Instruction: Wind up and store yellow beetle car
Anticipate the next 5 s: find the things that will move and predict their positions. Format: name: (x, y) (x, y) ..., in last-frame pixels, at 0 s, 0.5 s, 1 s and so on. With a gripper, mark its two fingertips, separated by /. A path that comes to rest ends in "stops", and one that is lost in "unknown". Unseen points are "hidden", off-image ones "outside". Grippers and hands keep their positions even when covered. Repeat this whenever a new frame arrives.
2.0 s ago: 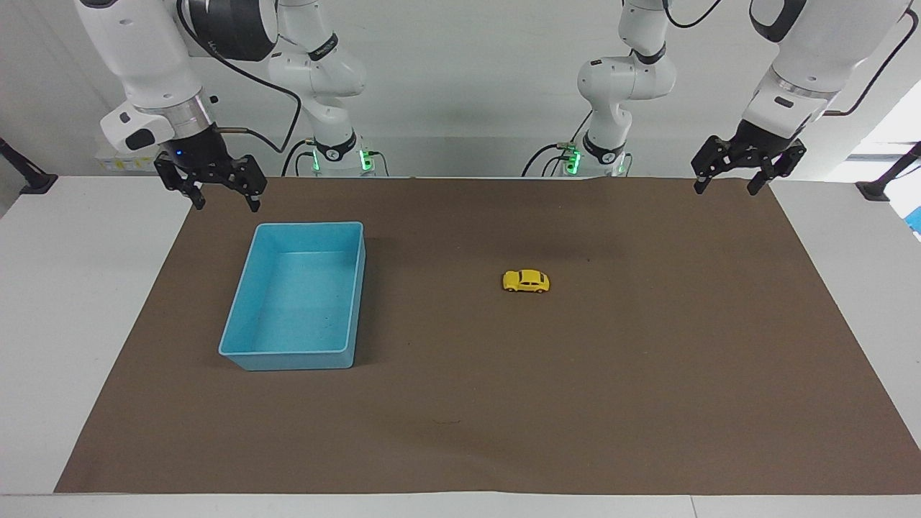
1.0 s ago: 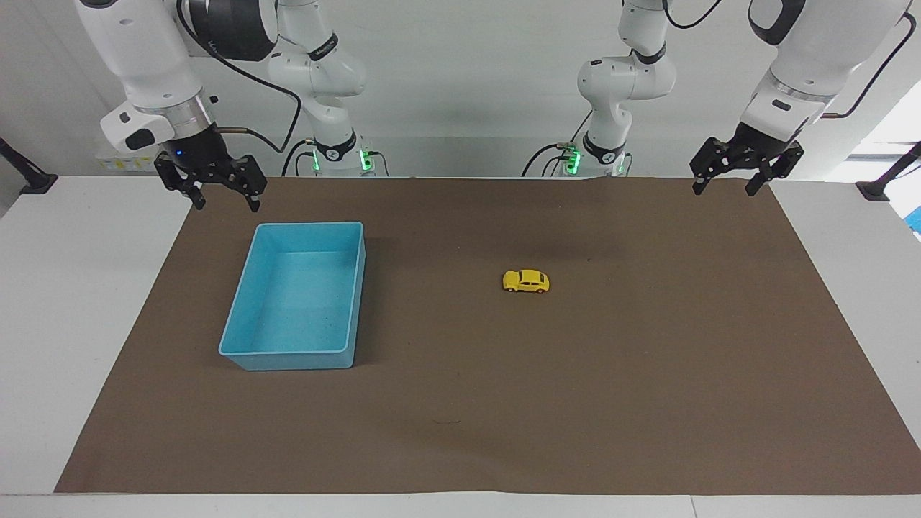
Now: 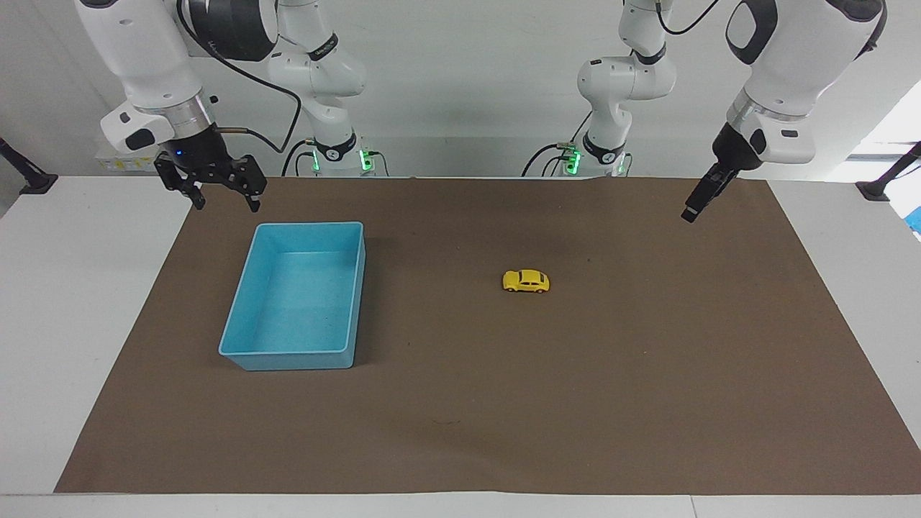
yellow beetle toy car: (525, 281) (525, 281) (525, 281) (525, 281) (525, 281) (525, 281) (525, 281) (525, 281) (529, 282) (548, 281) (578, 278)
robot's left gripper: (691, 217)/(713, 193) (674, 234)/(675, 201) (646, 248)/(631, 212) (592, 262)/(579, 227) (550, 294)/(539, 261) (539, 299)/(530, 267) (536, 294)/(527, 264) (533, 290)/(528, 271) (535, 288)/(531, 275) (555, 287)/(549, 274) (589, 284)/(581, 271)

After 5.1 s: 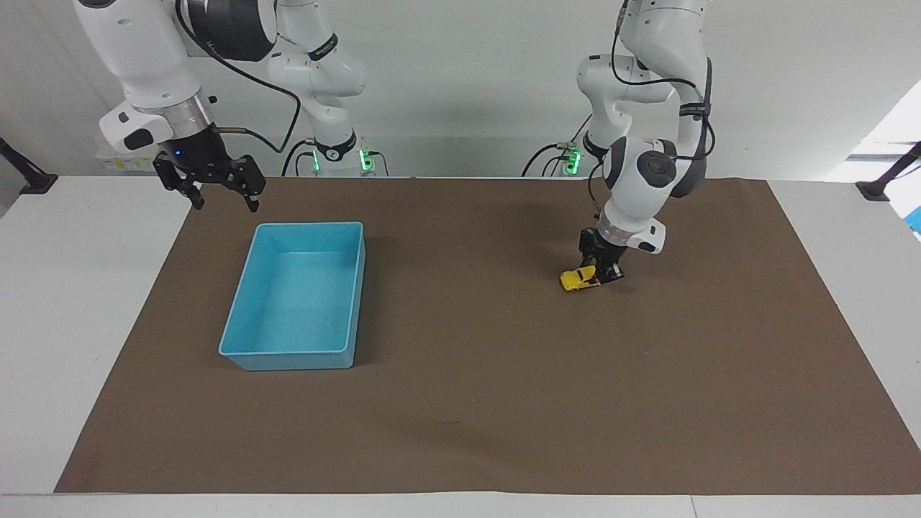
yellow beetle toy car: (581, 278) (587, 277) (539, 288) (434, 315) (384, 327) stops
robot's left gripper: (593, 284)/(584, 271) (607, 282)/(598, 269) (618, 288)/(599, 256) (626, 293)/(605, 260) (659, 300)/(630, 267) (670, 300)/(645, 265) (691, 287)/(677, 252) (719, 274)/(716, 242) (724, 268)/(740, 244) (716, 249)/(756, 239) (699, 223)/(746, 222)
robot's right gripper: (202, 205)/(253, 208) (202, 205)/(253, 208) (202, 205)/(253, 208) (199, 205)/(250, 208) (205, 203)/(255, 208) (221, 196)/(263, 211) (264, 194)/(294, 220) (317, 218)/(333, 251) (355, 255)/(364, 290) (376, 277)/(377, 313) (380, 293)/(383, 328)

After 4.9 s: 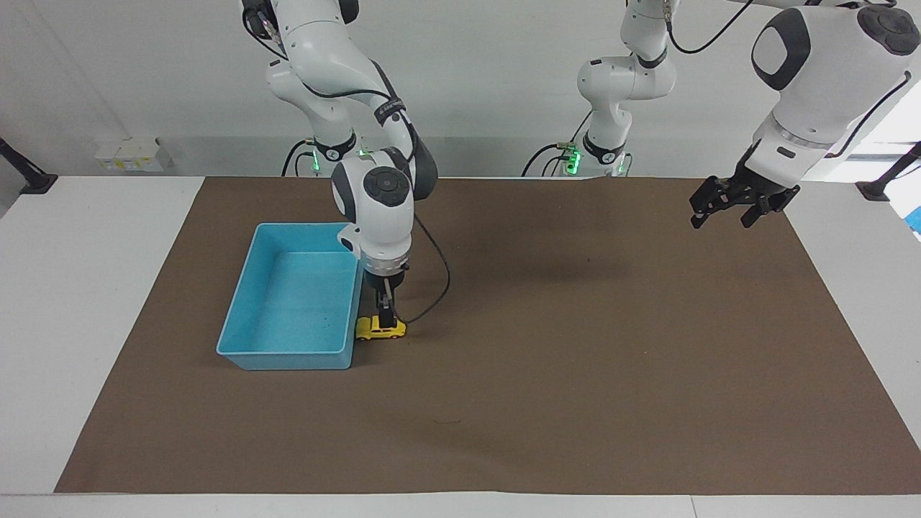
yellow beetle toy car: (380, 327) (380, 327) (380, 327) (380, 327) (396, 323) (404, 305) (398, 286) (380, 278) (341, 283) (305, 288) (300, 281)
robot's left gripper: (699, 224)/(746, 222) (698, 218)/(746, 218) (696, 187)/(744, 187) (699, 193)/(747, 194) (700, 192)/(751, 193) stops
robot's right gripper: (381, 291)/(384, 326) (375, 299)/(379, 333) (374, 304)/(378, 337) (374, 311)/(374, 340) (390, 316)/(391, 331) (399, 300)/(401, 315) (390, 278)/(395, 293) (370, 270)/(384, 283) (333, 274)/(352, 282) (298, 279)/(318, 283) (290, 277)/(310, 276)

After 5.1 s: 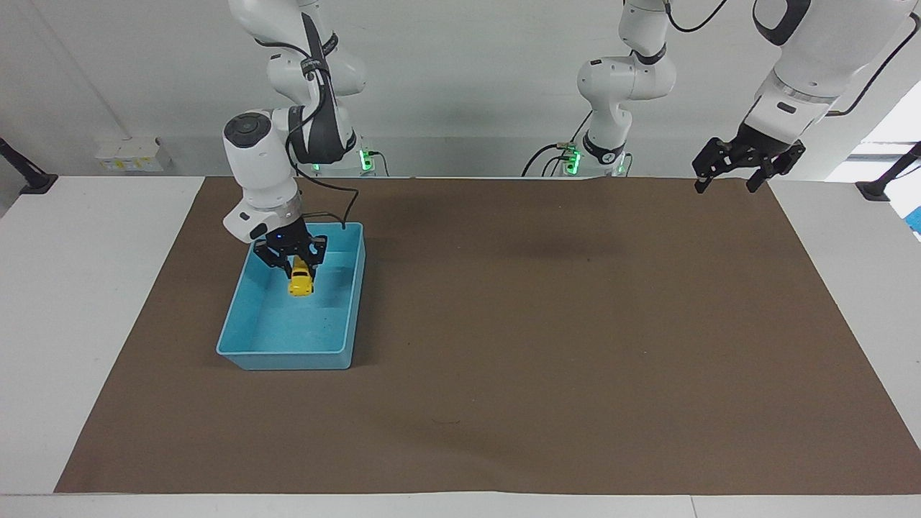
robot's right gripper: (291, 276)/(311, 275) (293, 278)/(312, 275) (295, 281)/(314, 279) (278, 279)/(318, 274) (225, 265)/(269, 263) (229, 230)/(277, 233) (230, 184)/(280, 187) (224, 172)/(275, 175) stops

